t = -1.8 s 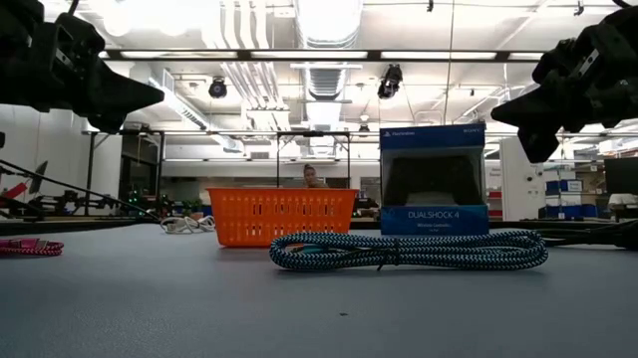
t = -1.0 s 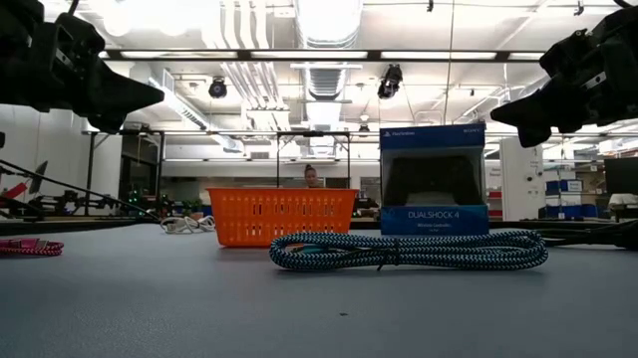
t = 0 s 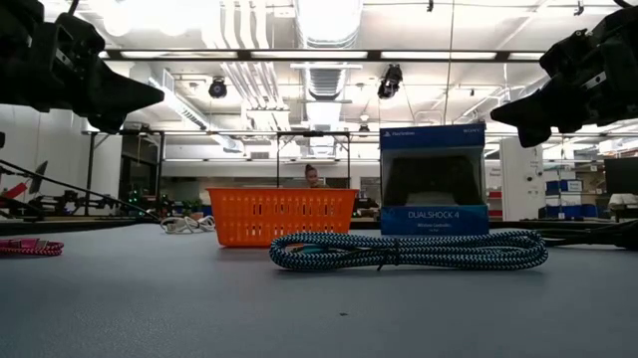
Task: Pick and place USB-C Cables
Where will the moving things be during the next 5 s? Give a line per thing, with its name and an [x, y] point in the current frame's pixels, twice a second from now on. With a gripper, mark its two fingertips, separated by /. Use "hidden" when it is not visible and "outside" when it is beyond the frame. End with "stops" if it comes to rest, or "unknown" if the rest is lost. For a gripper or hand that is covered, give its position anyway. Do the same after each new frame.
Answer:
robot's left gripper: [160, 97]/[160, 97] [160, 97]/[160, 97] [160, 97]/[160, 97] [161, 56]/[161, 56] outside outside outside outside outside outside outside
robot's right gripper: [485, 146]/[485, 146] [485, 146]/[485, 146] [485, 146]/[485, 146] [471, 130]/[471, 130] [470, 125]/[470, 125] [470, 112]/[470, 112] [478, 57]/[478, 57] [468, 54]/[468, 54] [485, 53]/[485, 53] [554, 143]/[554, 143] [555, 183]/[555, 183]

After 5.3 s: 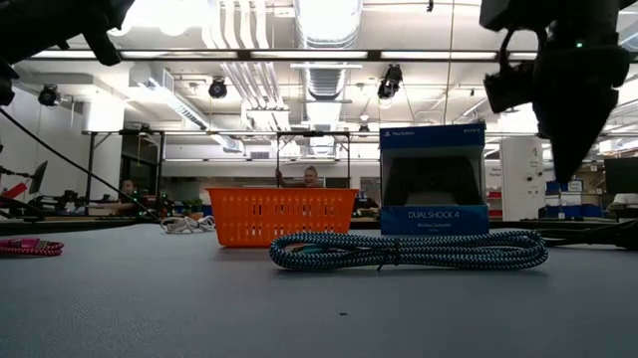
black coiled cable: [588, 236] [588, 236] [588, 236] [582, 229] [575, 222] [550, 205] [451, 146] [383, 114] [346, 96] [315, 81] [301, 102]
robot's right gripper: [547, 203]/[547, 203] [573, 222]/[573, 222] [575, 248]/[575, 242] [573, 276]/[570, 267] [567, 272]/[566, 270] [517, 226]/[518, 226] [418, 147]/[419, 150] [357, 118]/[358, 121] [324, 79]/[325, 82] [304, 73]/[305, 76] [289, 110]/[290, 111]

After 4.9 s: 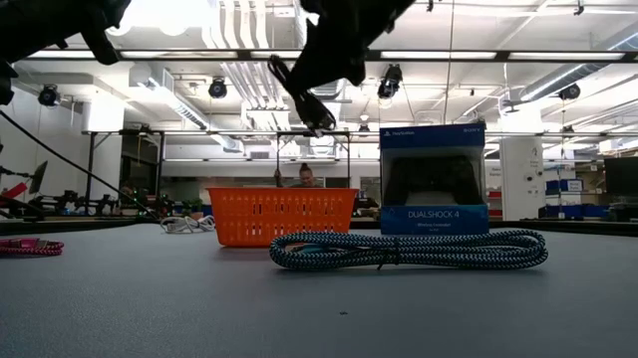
black coiled cable: [302, 96] [297, 123] [294, 156] [288, 183] [286, 194] [286, 194] [286, 194] [286, 198] [286, 217] [286, 223] [286, 223]
robot's right gripper: [287, 102]/[288, 103] [279, 131]/[280, 132] [277, 164]/[278, 164] [270, 210]/[271, 209] [268, 206]/[271, 206] [268, 206]/[271, 206] [268, 206]/[271, 206] [268, 206]/[271, 206] [266, 206]/[273, 206] [290, 154]/[293, 157] [309, 102]/[309, 106]

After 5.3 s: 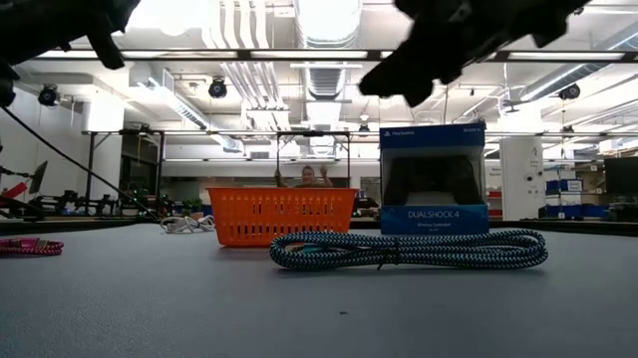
robot's left gripper: outside [177, 3]/[177, 3] [220, 43]/[220, 43] [244, 75]/[244, 75] [232, 120]/[232, 120] [216, 173]/[216, 173] [214, 198]/[214, 198] [202, 206]/[203, 206] [195, 211]/[209, 211] [185, 228]/[199, 229] [188, 230]/[198, 231]
robot's right gripper: [358, 100]/[356, 103] [410, 55]/[406, 59] [433, 43]/[429, 46] [438, 48]/[433, 51] [444, 47]/[439, 49] [452, 7]/[448, 9] [460, 9]/[457, 10] stops

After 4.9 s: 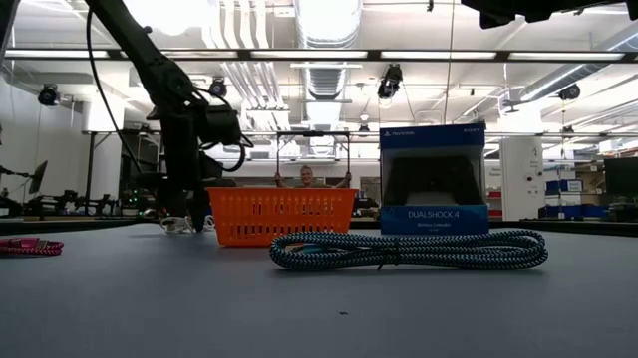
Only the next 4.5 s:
white coiled cable: [189, 225] [191, 224] [199, 171] [241, 87] [278, 49] [302, 43] [307, 55] [298, 79] [294, 102] [289, 139]
robot's left gripper: [186, 230]/[198, 231] [194, 230]/[196, 230] [202, 185]/[203, 185] [255, 65]/[256, 63] [296, 55]/[297, 53] [321, 37]/[322, 33] [313, 77]/[313, 74] [300, 95]/[300, 93] [308, 104]/[308, 102] [297, 152]/[296, 151]

